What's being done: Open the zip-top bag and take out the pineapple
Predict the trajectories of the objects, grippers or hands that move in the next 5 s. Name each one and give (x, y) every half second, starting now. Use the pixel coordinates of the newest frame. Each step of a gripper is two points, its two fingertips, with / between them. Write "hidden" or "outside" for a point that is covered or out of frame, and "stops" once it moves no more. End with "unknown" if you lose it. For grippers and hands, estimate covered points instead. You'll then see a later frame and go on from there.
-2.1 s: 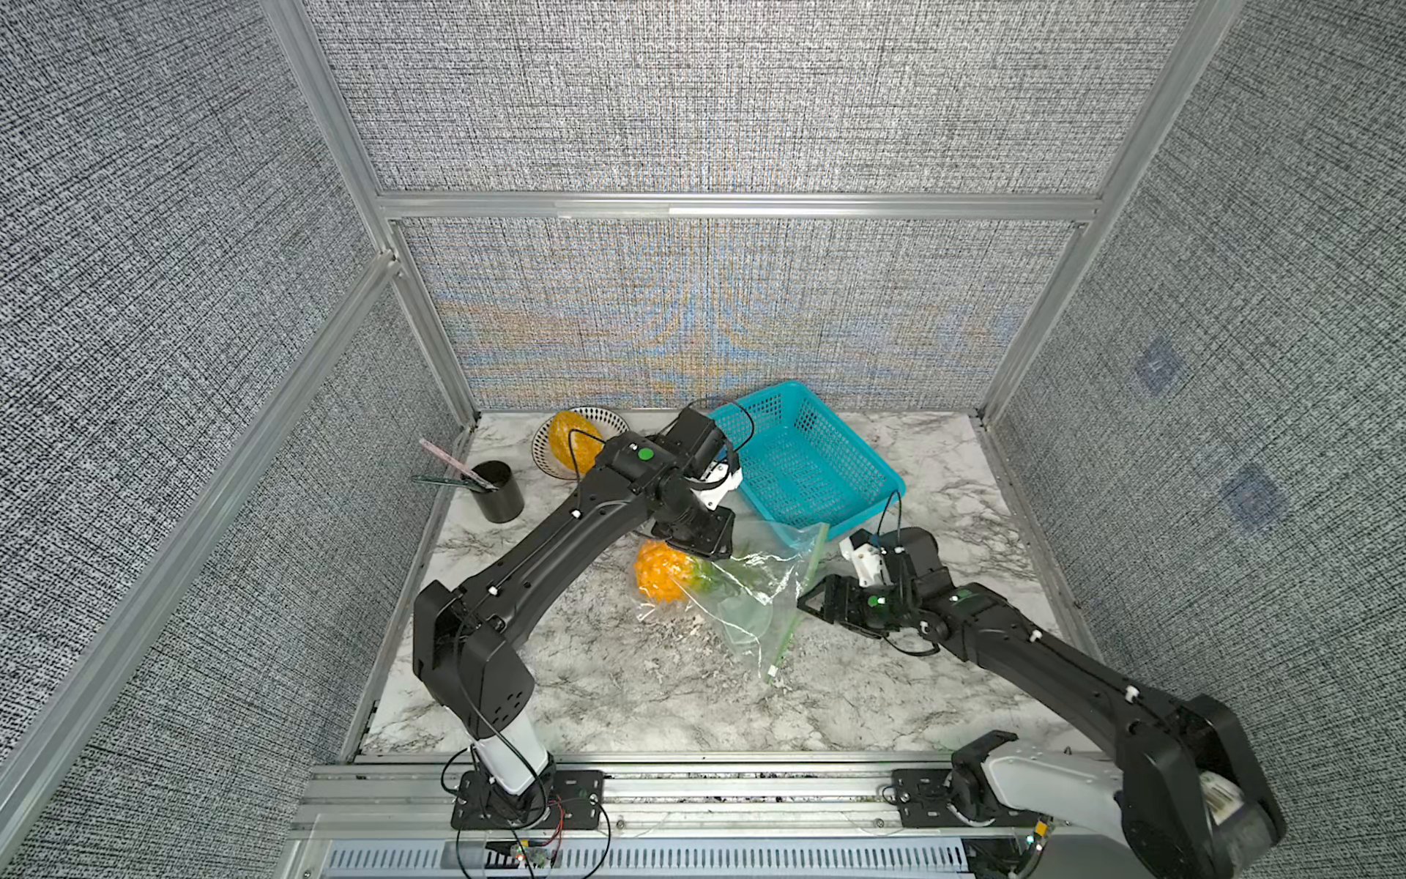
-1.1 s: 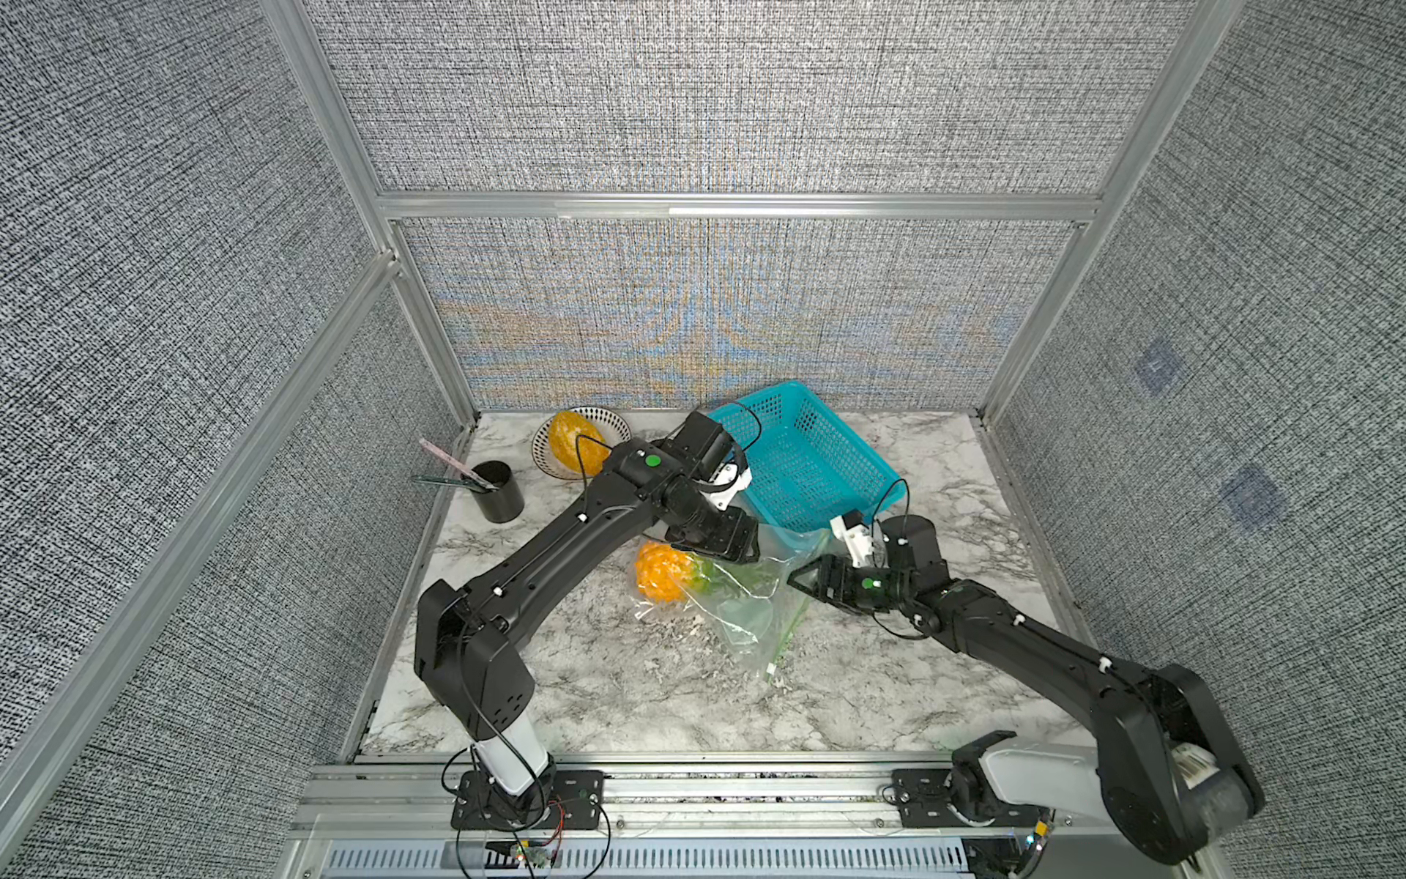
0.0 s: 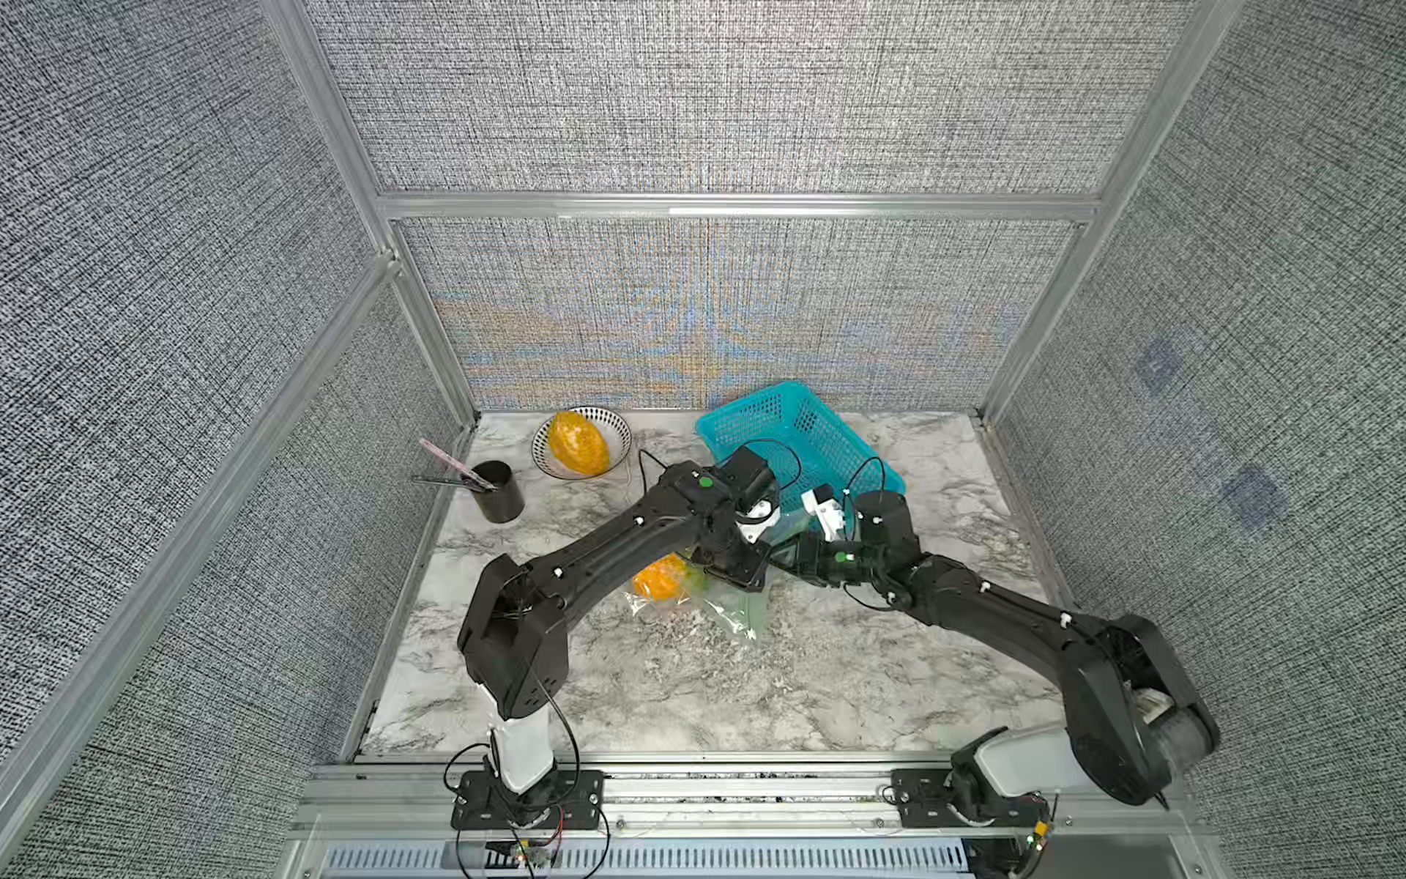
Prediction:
robot's left gripper: (743, 581)/(762, 589) (751, 579)/(752, 580) (746, 568)/(746, 568) (737, 574)/(738, 574) (748, 572)/(749, 572) (759, 567)/(759, 567) (748, 566)/(765, 571) (656, 550)/(704, 554) (598, 560)/(647, 552) (611, 580)/(634, 568) (626, 566)/(628, 565)
robot's right gripper: (762, 555)/(772, 561) (765, 557)/(776, 562) (799, 588)/(810, 591) (787, 547)/(795, 549) (765, 566)/(773, 569) (748, 564)/(768, 564) (734, 589)/(758, 585) (726, 598)/(750, 591) (725, 606)/(753, 597) (728, 611)/(756, 603) (738, 607)/(738, 606)

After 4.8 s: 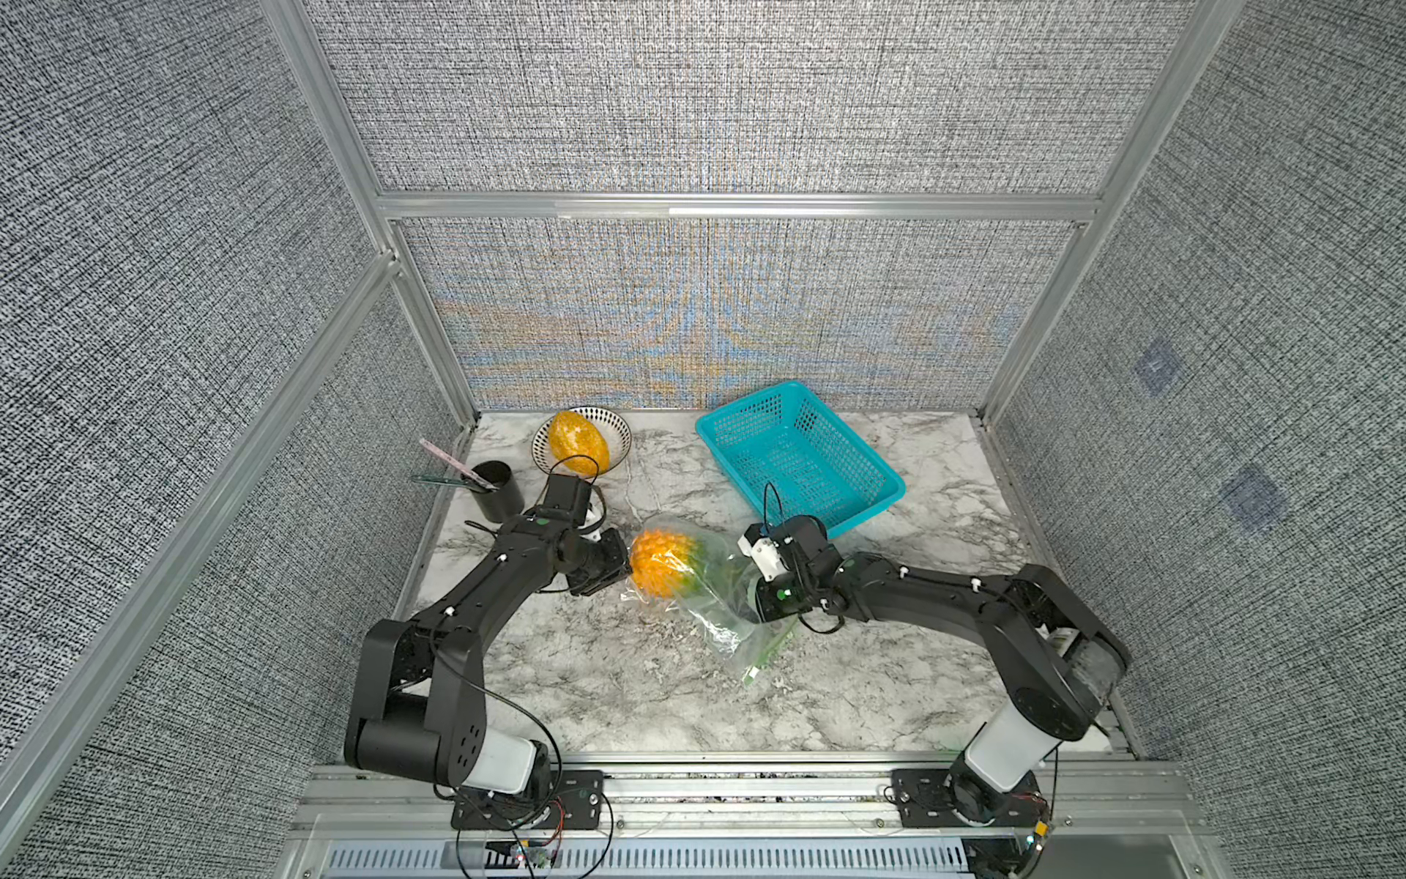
toy pineapple: (683, 567) (685, 567) (705, 578) (736, 585) (753, 591) (766, 591) (791, 590) (837, 574) (826, 487) (799, 437) (772, 426)
clear zip-top bag: (712, 587) (712, 589) (712, 596) (703, 593) (690, 593) (684, 592) (681, 594) (694, 602) stops
robot's left gripper: (626, 574)/(631, 571) (619, 565)/(620, 564) (614, 564)/(615, 564) (604, 567)/(604, 567) (588, 576)/(588, 576) (582, 578)/(583, 577) (579, 582)/(580, 582) (576, 588)/(576, 588) stops
robot's right gripper: (731, 608)/(746, 604) (737, 601)/(737, 601) (757, 608)/(758, 608) (782, 609)/(782, 609) (798, 604)/(799, 604) (797, 607)/(797, 607) (815, 586)/(815, 586) (834, 552)/(834, 552) (837, 458)/(837, 458) (800, 400)/(801, 400) (773, 402)/(773, 402)

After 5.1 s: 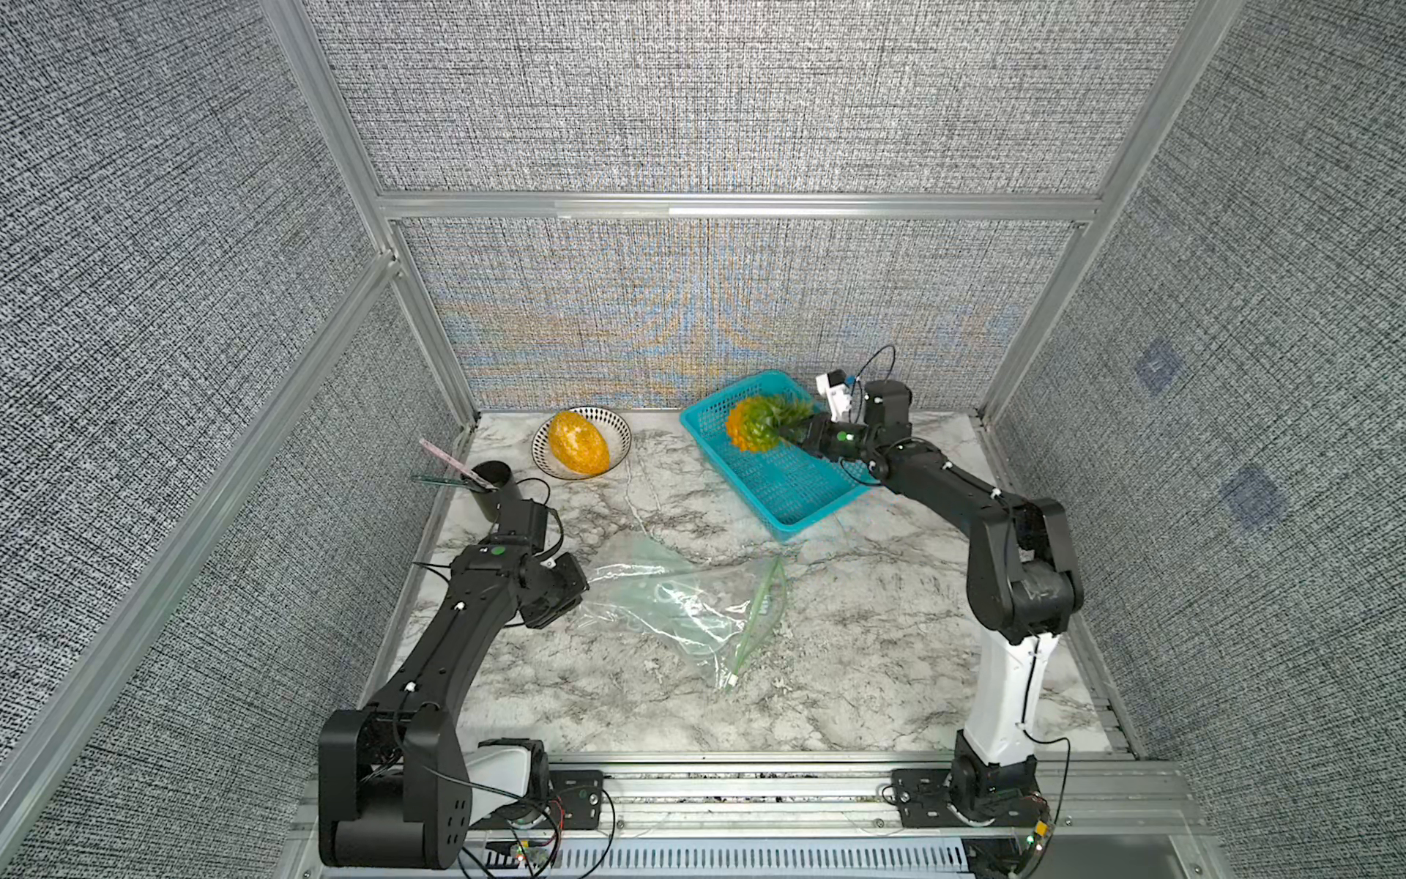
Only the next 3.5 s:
toy pineapple: (767, 424) (773, 459) (789, 453) stops
robot's left gripper: (579, 599)/(579, 599) (583, 593)/(584, 592) (563, 541)/(581, 531) (496, 530)/(552, 506) (472, 581)/(527, 557) (516, 545)/(570, 538) (536, 523)/(588, 526) (537, 522)/(589, 525)
robot's right gripper: (778, 429)/(778, 429) (802, 491)/(802, 492) (822, 457)/(847, 466) (898, 510)/(944, 527) (925, 551)/(976, 565) (935, 519)/(983, 534) (891, 535)/(941, 536) (900, 528)/(954, 531)

